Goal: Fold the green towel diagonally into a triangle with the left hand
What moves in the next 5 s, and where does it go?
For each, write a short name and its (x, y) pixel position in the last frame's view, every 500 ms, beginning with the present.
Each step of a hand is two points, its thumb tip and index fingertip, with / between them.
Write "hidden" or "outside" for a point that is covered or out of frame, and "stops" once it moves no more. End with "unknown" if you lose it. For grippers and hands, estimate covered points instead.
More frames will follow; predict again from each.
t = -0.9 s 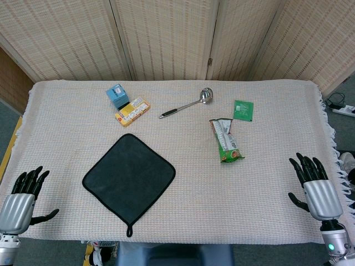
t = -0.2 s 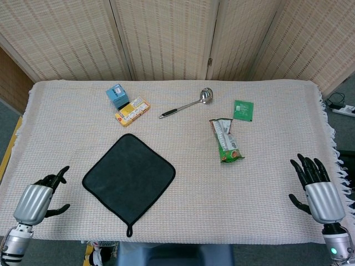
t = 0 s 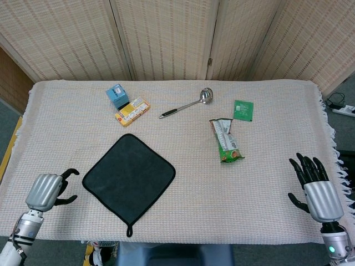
left hand: (77, 196)/(79, 174) (115, 170)/(119, 157) (122, 147)/(127, 135) (128, 143)/(133, 133) (129, 142)/(134, 132) (127, 141)/(132, 134) (128, 140)/(130, 137) (123, 142)/(125, 139) (124, 142)/(126, 139) (122, 145)/(125, 142) (115, 159)/(117, 155)
right hand: (288, 193)/(290, 159) (287, 192)/(288, 158) (288, 192)/(289, 158) (293, 190)/(295, 155) (294, 189)/(298, 154) (294, 189)/(297, 154) (293, 190)/(296, 155) (293, 190)/(297, 155) (293, 189)/(296, 155) (290, 193)/(292, 158) (287, 197)/(287, 162)

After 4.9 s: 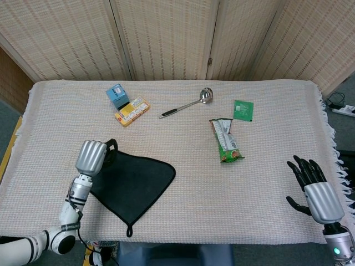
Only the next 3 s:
dark green and yellow towel: (128, 183) (129, 188) (129, 191) (129, 192) stops
left hand: (115, 152)/(116, 149) (117, 184)/(118, 180) (118, 204)/(120, 200) (119, 214)/(121, 209) (120, 219)/(123, 213) (120, 225)/(124, 208) (119, 231)/(126, 198)
right hand: (287, 197)/(287, 162) (287, 200)/(287, 165) (286, 203)/(286, 168) (284, 206)/(283, 171) (283, 208)/(282, 173) stops

